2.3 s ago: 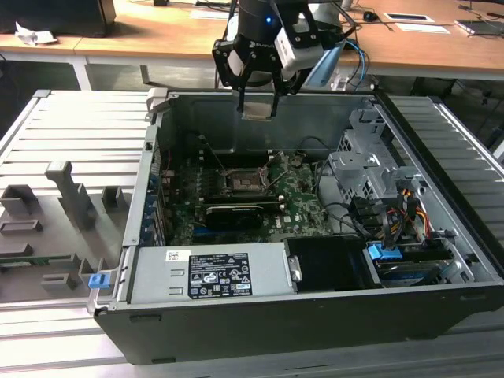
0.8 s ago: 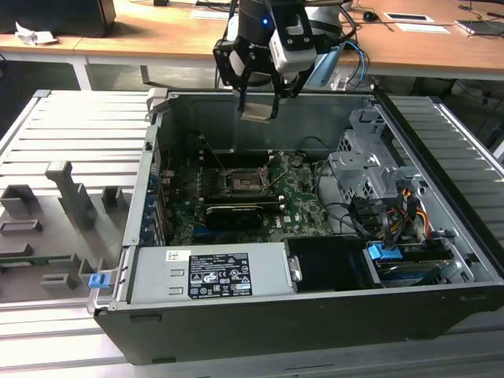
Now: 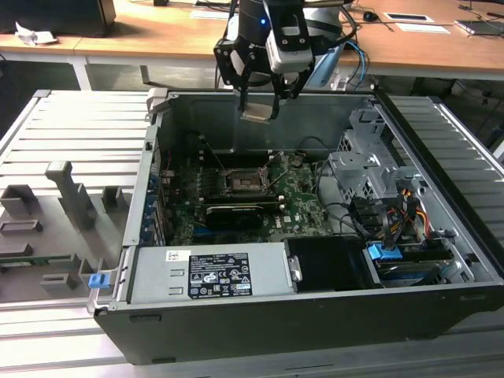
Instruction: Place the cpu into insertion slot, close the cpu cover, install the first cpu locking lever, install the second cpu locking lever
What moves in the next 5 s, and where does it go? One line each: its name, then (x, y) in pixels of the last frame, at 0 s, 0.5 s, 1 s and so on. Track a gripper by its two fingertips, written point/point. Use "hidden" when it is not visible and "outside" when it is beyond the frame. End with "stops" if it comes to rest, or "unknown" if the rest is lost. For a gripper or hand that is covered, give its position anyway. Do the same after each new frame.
silver CPU chip: (257, 113) (257, 114) (257, 115) (257, 115) (257, 116) (257, 118) (257, 120) (257, 123) (257, 124) (256, 126) (255, 128)
gripper: (272, 118)/(245, 112) (272, 118)/(246, 112) (272, 119)/(246, 112) (272, 120)/(246, 113) (272, 122)/(246, 114) (272, 125)/(246, 117) (271, 127)/(246, 118) (271, 129)/(247, 120) (271, 131)/(248, 121) (267, 133)/(245, 122) (265, 136)/(244, 124)

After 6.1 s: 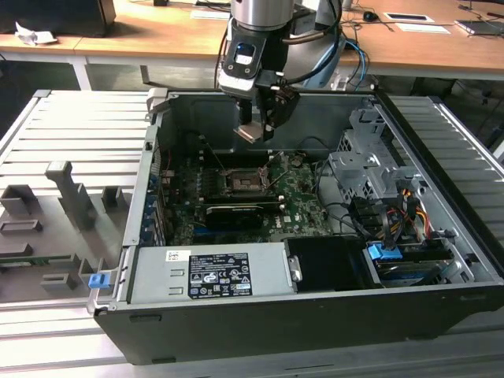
silver CPU chip: (252, 132) (252, 134) (252, 136) (251, 137) (251, 139) (251, 140) (251, 141) (251, 142) stops
gripper: (265, 141)/(247, 127) (264, 143)/(247, 130) (264, 146)/(246, 132) (264, 147)/(247, 133) (264, 148)/(248, 134) (263, 150)/(249, 135) (263, 151)/(249, 136) (263, 151)/(249, 136) (263, 152)/(250, 137) (262, 154)/(251, 138) (261, 156)/(252, 140)

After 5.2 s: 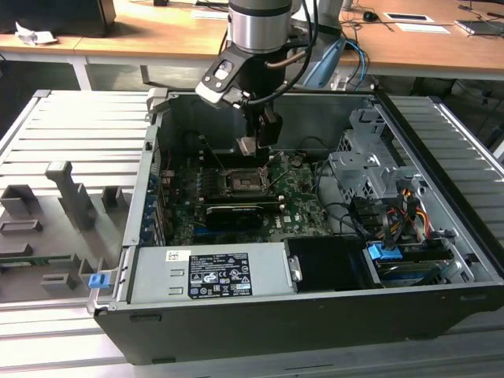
silver CPU chip: (250, 146) (250, 147) (250, 147) (249, 148) (249, 149) (248, 152) (246, 156) (246, 157) (246, 158) (246, 160) (245, 164)
gripper: (260, 157)/(253, 140) (259, 159)/(252, 142) (259, 160)/(251, 143) (259, 161)/(252, 144) (259, 161)/(252, 144) (255, 165)/(248, 148) (254, 168)/(249, 151) (254, 169)/(249, 152) (254, 171)/(249, 154) stops

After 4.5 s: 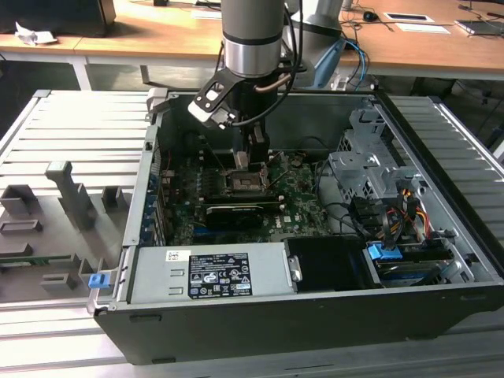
silver CPU chip: (246, 160) (245, 164) (245, 167) (245, 171) (245, 174) (245, 176) (244, 178) stops
gripper: (254, 172)/(249, 155) (253, 174)/(249, 156) (254, 176)/(250, 159) (252, 183)/(250, 166) (252, 186)/(250, 169) (252, 188)/(249, 171) (250, 190)/(248, 173) stops

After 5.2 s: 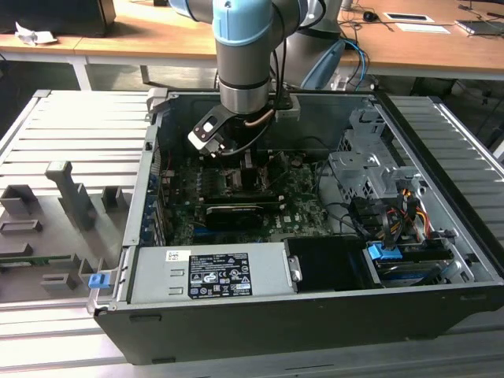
gripper: (248, 190)/(246, 174) (248, 191)/(246, 175) (248, 191)/(246, 175) (248, 191)/(246, 175) (248, 192)/(246, 174) (248, 189)/(246, 170) (247, 181)/(247, 176) (247, 177)/(247, 177) stops

